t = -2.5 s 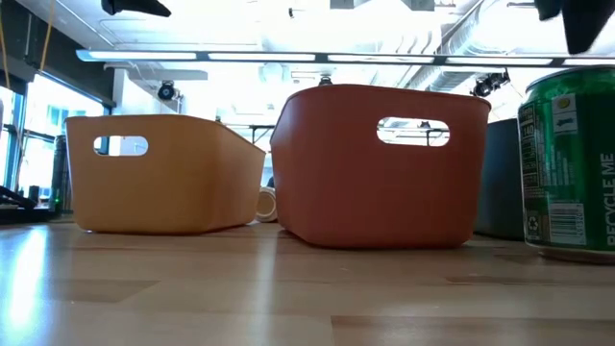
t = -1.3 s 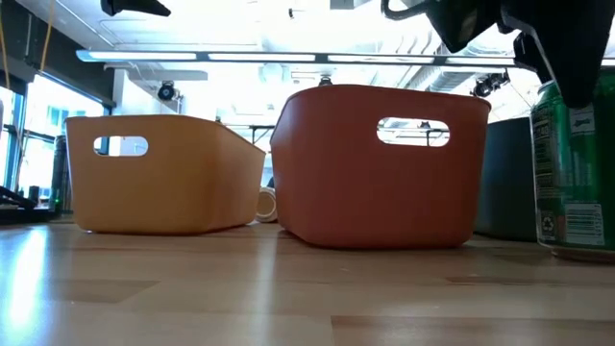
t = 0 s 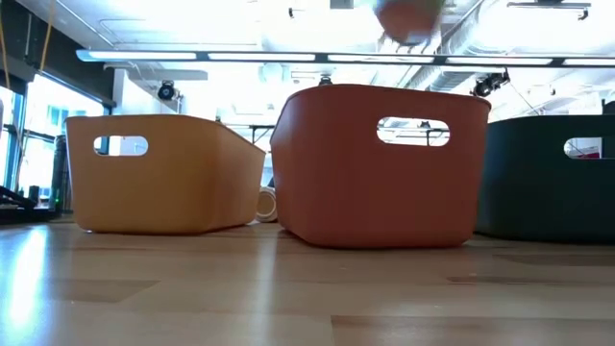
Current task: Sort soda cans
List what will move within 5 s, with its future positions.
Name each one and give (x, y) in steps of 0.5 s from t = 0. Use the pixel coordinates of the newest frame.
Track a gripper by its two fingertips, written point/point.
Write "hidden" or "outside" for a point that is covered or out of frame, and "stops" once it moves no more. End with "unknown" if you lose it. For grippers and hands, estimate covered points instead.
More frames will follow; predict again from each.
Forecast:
green Sprite can: (409, 12) (244, 58) (222, 132) (235, 157) (249, 158) (252, 159) (252, 159) (250, 158) hidden hidden hidden
red soda can: hidden hidden hidden (202, 173) (230, 174) (235, 174) stops
yellow plastic bin: (164, 174) (164, 174) (182, 174) (215, 173) (231, 173) stops
rust-red plastic bin: (380, 166) (380, 166) (387, 166) (404, 167) (418, 170) (421, 170) stops
robot's left gripper: outside outside (112, 40)/(118, 11) (152, 108)/(178, 81) (201, 159)/(228, 141) (217, 153)/(222, 151) (224, 174)/(224, 174) (225, 174)/(225, 174) (236, 164)/(236, 164) (236, 150)/(236, 150) (210, 112)/(210, 112)
robot's right gripper: outside outside/(252, 33) (219, 104)/(244, 124) (259, 128)/(273, 138) (260, 128)/(273, 139) (261, 128)/(276, 141) (262, 126)/(277, 141) (256, 125)/(274, 140) (250, 121)/(273, 139) (251, 116)/(275, 140) (271, 74)/(290, 93)

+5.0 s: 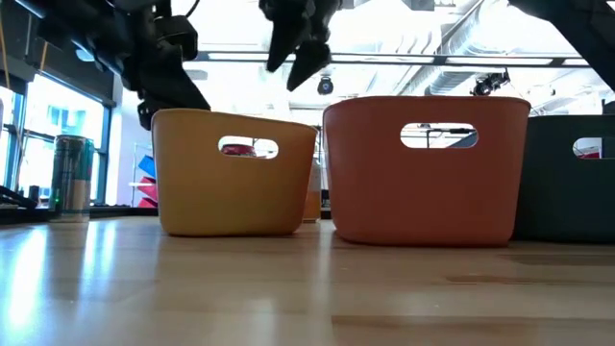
green Sprite can: hidden hidden hidden (206, 163) (203, 121) (191, 59) (184, 41) (189, 42) (194, 30) (196, 29) (220, 32)
red soda can: (237, 174) (237, 174) (234, 174) (225, 173) stops
yellow plastic bin: (234, 173) (234, 173) (225, 173) (210, 171) (204, 170) stops
robot's left gripper: (210, 112)/(210, 112) (224, 150)/(220, 137) (225, 196)/(223, 183) (208, 215)/(212, 212) (223, 154)/(223, 141) (199, 84)/(199, 60) (197, 75)/(193, 57) (203, 72)/(198, 61) (217, 51)/(208, 37) (213, 58)/(204, 48) (188, 51)/(183, 28)
robot's right gripper: (271, 74)/(290, 93) (285, 71)/(301, 88) (292, 76)/(310, 88) (293, 77)/(312, 89) (292, 77)/(311, 89) (267, 52)/(293, 71) (255, 46)/(284, 70) outside/(234, 32) (207, 5)/(228, 38) (207, 14)/(227, 35) (239, 19)/(254, 34)

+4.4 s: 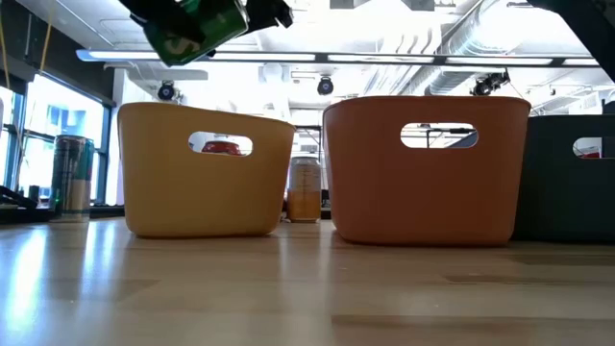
green Sprite can: (195, 29) (212, 31) (242, 34) hidden hidden hidden (173, 73) (159, 107) (163, 129) (171, 148) (180, 167)
yellow plastic bin: (204, 170) (204, 170) (204, 170) (204, 170) (204, 170) (204, 170) (204, 170) (204, 170) (198, 170) (191, 170) (184, 169)
robot's left gripper: (214, 55)/(206, 44) (192, 63)/(183, 46) (167, 27)/outside outside outside outside (174, 95)/(179, 62) (159, 139)/(163, 129) (150, 161)/(147, 158) (149, 170)/(143, 168) (178, 89)/(182, 60)
robot's right gripper: (207, 13)/(227, 35) (230, 23)/(245, 39) (235, 3)/(252, 26) outside outside outside outside outside outside outside outside/(324, 8)

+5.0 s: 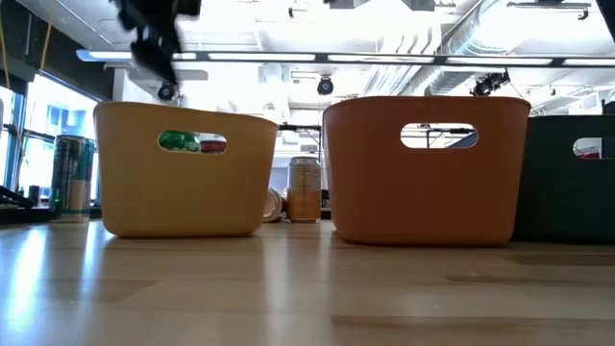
green Sprite can: (180, 167) (180, 167) (180, 167) (180, 167) (180, 167) (180, 167) (180, 167) (181, 167) (224, 169) (233, 169) (233, 169)
green soda can: hidden hidden hidden hidden hidden (335, 105) (268, 72) (230, 136) hidden hidden hidden
yellow plastic bin: (184, 169) (184, 169) (184, 169) (184, 169) (184, 169) (184, 169) (184, 169) (186, 169) (213, 171) (220, 171) (220, 171)
robot's left gripper: (178, 89)/(182, 60) (205, 31)/outside (202, 27)/outside (205, 35)/outside (209, 33)/outside (178, 36)/outside (167, 45)/(179, 12) (168, 44)/(180, 12) (167, 44)/(181, 12) (167, 44)/(181, 13) (158, 48)/(171, 19)
robot's right gripper: outside/(324, 8) (349, 117)/(372, 117) (347, 168)/(371, 168) (352, 190)/(375, 189) (348, 188)/(367, 188) (330, 122)/(347, 125) (252, 26)/(270, 51) (218, 125)/(242, 137) (211, 162)/(237, 167) (209, 118)/(238, 132) (250, 72)/(274, 86)

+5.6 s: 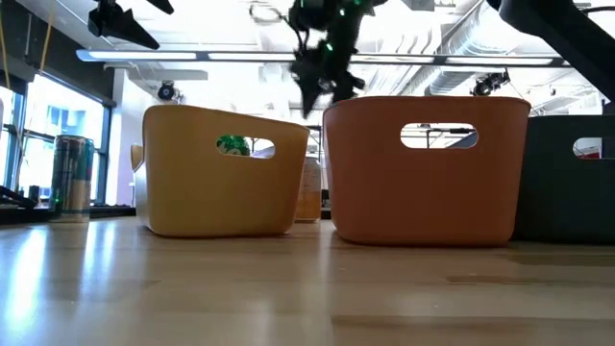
red cola can: hidden hidden hidden hidden hidden (341, 101) (314, 114) (287, 126) (252, 150) hidden hidden
robot's left gripper: (160, 48)/(174, 15) (160, 48)/(174, 16) (160, 48)/(175, 14) (160, 48)/(175, 12) (159, 48)/(173, 13) (157, 50)/(170, 17) (158, 50)/(172, 17) (157, 50)/(172, 16) (157, 50)/(172, 17) (153, 53)/(168, 22) (178, 48)/outside
robot's right gripper: (307, 123)/(330, 124) (368, 147)/(392, 144) (367, 170)/(392, 168) (374, 188)/(399, 185) (377, 157)/(395, 153) (302, 49)/(321, 67) (257, 60)/(279, 84) (266, 129)/(287, 141) (259, 117)/(286, 138) (260, 47)/(281, 68) (275, 75)/(292, 92)

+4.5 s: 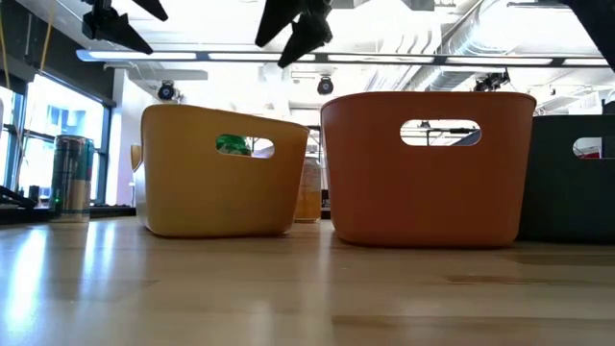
green Sprite can: (232, 169) (232, 169) (232, 169) (231, 169) (233, 169) (235, 169) (237, 170) (245, 171) (254, 171) (257, 172) (260, 173)
yellow plastic bin: (219, 171) (219, 171) (219, 171) (218, 171) (218, 171) (219, 171) (220, 172) (226, 173) (232, 173) stops
robot's left gripper: (153, 53)/(168, 22) (178, 48)/outside (205, 113)/(199, 85) (204, 169)/(194, 168) (203, 187)/(197, 188) (210, 137)/(229, 114) (198, 198)/(223, 196) (201, 207)/(219, 212) (228, 178)/(229, 178) (201, 161)/(202, 160) (207, 211)/(223, 215)
robot's right gripper: (260, 47)/(281, 68) (275, 75)/(292, 92) (320, 71)/(331, 81) (334, 47)/(350, 57) (332, 45)/(347, 56) (330, 45)/(345, 56) (329, 49)/(345, 59) (328, 47)/(344, 59) (328, 47)/(343, 59) (327, 47)/(343, 58) (323, 43)/(340, 58)

